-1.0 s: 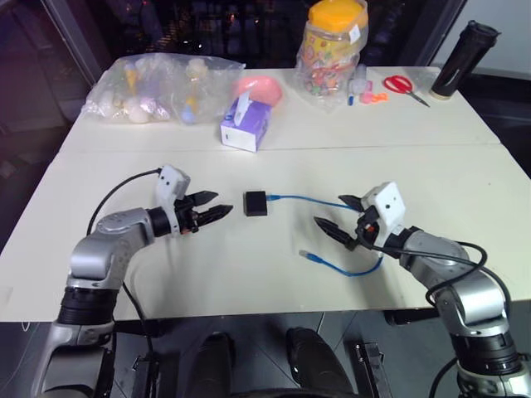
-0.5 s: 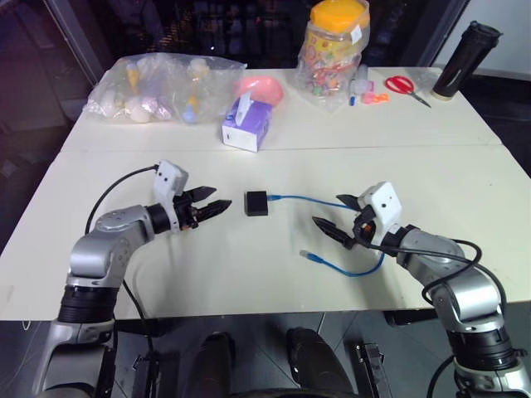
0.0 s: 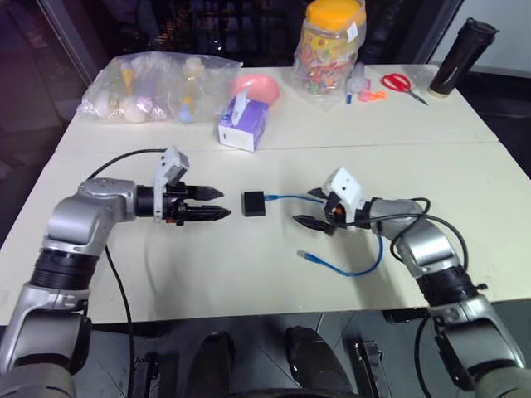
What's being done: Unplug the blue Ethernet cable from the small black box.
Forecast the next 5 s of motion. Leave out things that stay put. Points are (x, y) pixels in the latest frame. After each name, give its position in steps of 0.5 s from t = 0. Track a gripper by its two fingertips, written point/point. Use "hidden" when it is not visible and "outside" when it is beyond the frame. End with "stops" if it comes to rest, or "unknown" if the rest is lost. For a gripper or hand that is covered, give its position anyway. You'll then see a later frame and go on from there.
small black box: (255, 203) (255, 203) (269, 178) (280, 152) (283, 151) (279, 153) (273, 158) (275, 164) stops
blue Ethernet cable: (337, 235) (337, 235) (343, 224) (349, 207) (352, 206) (346, 206) (343, 207) (355, 211) (364, 214) (366, 222) (360, 218)
left gripper: (231, 212)/(224, 195) (226, 220)/(217, 202) (222, 193)/(212, 180) (265, 152)/(258, 143) (293, 155)/(289, 147) (289, 154)/(285, 149) (283, 157)/(281, 154) (285, 164)/(281, 161) stops
right gripper: (292, 217)/(307, 192) (263, 204)/(273, 183) (280, 174)/(283, 167) (295, 148)/(296, 139) (299, 148)/(300, 138) (298, 162)/(302, 138) (296, 188)/(323, 169) (291, 160)/(312, 156) (293, 155)/(302, 153) (293, 154)/(297, 152) (291, 154)/(297, 153)

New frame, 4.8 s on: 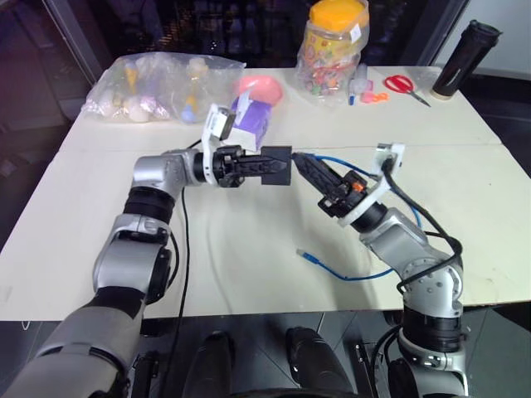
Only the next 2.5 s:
blue Ethernet cable: (363, 219) (356, 216) (359, 220) (388, 229) (385, 237) (383, 238)
left gripper: (287, 166)/(284, 163) (285, 165)/(282, 162) (285, 166)/(282, 163) (278, 168)/(276, 164) (283, 164)/(279, 158) (285, 177)/(280, 170)
right gripper: (292, 154)/(296, 153) (290, 154)/(298, 153) (291, 155)/(295, 153) (359, 161)/(362, 159) (343, 184)/(367, 181) (331, 191)/(361, 185)

